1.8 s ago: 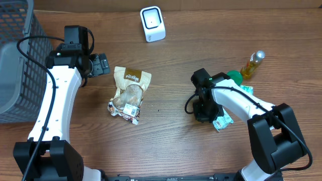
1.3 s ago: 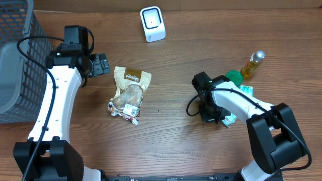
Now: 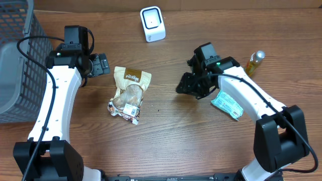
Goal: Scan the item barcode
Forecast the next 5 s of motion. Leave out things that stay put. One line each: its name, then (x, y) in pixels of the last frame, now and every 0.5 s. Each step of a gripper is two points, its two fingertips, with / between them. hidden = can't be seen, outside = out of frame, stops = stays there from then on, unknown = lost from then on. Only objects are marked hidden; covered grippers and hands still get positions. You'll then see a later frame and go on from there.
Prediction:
beige and brown snack pouch: (129, 95) (129, 95) (129, 95) (129, 95) (129, 95) (135, 97) (144, 102) (148, 105) (154, 107) stops
robot's left gripper: (78, 73)/(103, 67) (78, 73)/(103, 66) (78, 73)/(104, 66) (104, 73)/(107, 73) (113, 90)/(115, 90) (117, 97)/(119, 97) (133, 103)/(135, 103) (139, 105)/(139, 105) (146, 109)/(146, 110) (148, 103)/(148, 103) (139, 99)/(140, 99)
robot's right gripper: (176, 92)/(185, 93) (159, 106)/(175, 108) (157, 104)/(179, 106) stops

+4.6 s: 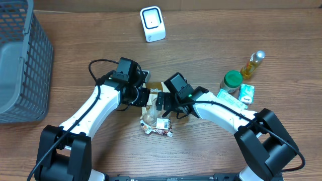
robot's left gripper: (147, 100)/(147, 100) (140, 99)/(141, 99) (151, 97)/(151, 97) (145, 97)/(145, 97) (141, 112)/(142, 112) (152, 122)/(152, 122) (152, 124)/(152, 124) (148, 124)/(148, 124) (143, 121)/(143, 121) stops
robot's right gripper: (158, 104)/(179, 106) (158, 104)/(180, 107) (161, 101)/(184, 103) (163, 101)/(186, 103) (156, 96)/(178, 94) (158, 93)/(180, 91) (160, 98)/(180, 97) (161, 108)/(181, 107) (155, 116)/(176, 115) (160, 90)/(179, 92) (159, 91)/(178, 93)

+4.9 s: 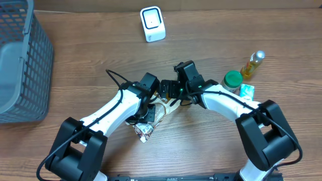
beige and brown snack pouch: (153, 112) (153, 112) (152, 111) (149, 111) (145, 113) (142, 114) (145, 113) (148, 112) (147, 112) (146, 112) (144, 112)
robot's left gripper: (143, 120)/(143, 120) (143, 120)/(143, 120) (142, 120)/(143, 120) (140, 118)/(140, 118) (133, 110)/(133, 110) (109, 111)/(110, 111) (119, 117)/(119, 117) stops
robot's right gripper: (159, 91)/(178, 92) (159, 96)/(178, 98) (157, 108)/(176, 109) (154, 110)/(174, 112) (154, 110)/(174, 111) (154, 110)/(174, 111) (155, 110)/(174, 111) (153, 109)/(172, 111) (150, 110)/(166, 111) (149, 113)/(159, 114) (145, 115)/(152, 115)

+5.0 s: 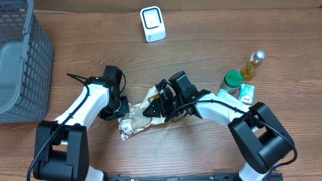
beige and brown snack pouch: (144, 112) (144, 112) (145, 112) (145, 112) (145, 112) (145, 109) (146, 107) (161, 111) (171, 116) (175, 107) (177, 80)
robot's left gripper: (120, 117)/(121, 116) (120, 116)/(121, 116) (120, 116)/(122, 116) (121, 108)/(121, 108) (96, 76)/(109, 73) (67, 85)/(95, 75) stops
robot's right gripper: (145, 115)/(152, 115) (147, 115)/(149, 115) (148, 114)/(150, 114) (151, 115)/(153, 114) (151, 115)/(152, 114) (153, 114)/(153, 114) (150, 113)/(150, 113) (170, 114)/(170, 114) (177, 120)/(177, 120) (178, 118)/(178, 118) (184, 86)/(184, 86)

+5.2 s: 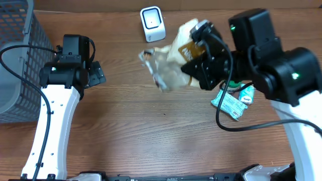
beige and brown snack pouch: (176, 59) (168, 30) (148, 23) (147, 20) (146, 16) (144, 16) (143, 19) (143, 19) (143, 17) (143, 14) (170, 59)
robot's right gripper: (185, 67)/(185, 67) (175, 42)/(175, 42) (158, 32)/(158, 32) (150, 10)/(150, 10) (153, 12)/(153, 12) (153, 22)/(153, 22) (148, 26)/(148, 26) (149, 26)/(149, 26) (149, 28)/(149, 28) (150, 23)/(150, 23) (175, 59)/(175, 59)

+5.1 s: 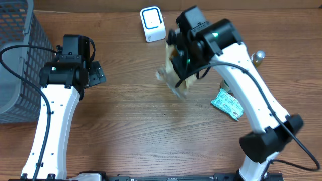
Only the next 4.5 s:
beige and brown snack pouch: (176, 70) (185, 102) (182, 109) (179, 112) (180, 114) stops
robot's left gripper: (67, 85)/(95, 75) (67, 85)/(95, 75) (67, 85)/(95, 75) (67, 85)/(95, 75) (67, 85)/(95, 75) (67, 85)/(95, 75) (67, 85)/(95, 75) (68, 85)/(95, 76) (64, 85)/(92, 74) (41, 95)/(74, 79)
robot's right gripper: (180, 74)/(180, 74) (186, 98)/(186, 98) (186, 108)/(187, 108) (179, 106)/(194, 98) (177, 96)/(198, 87) (172, 76)/(195, 73) (170, 72)/(193, 69) stops

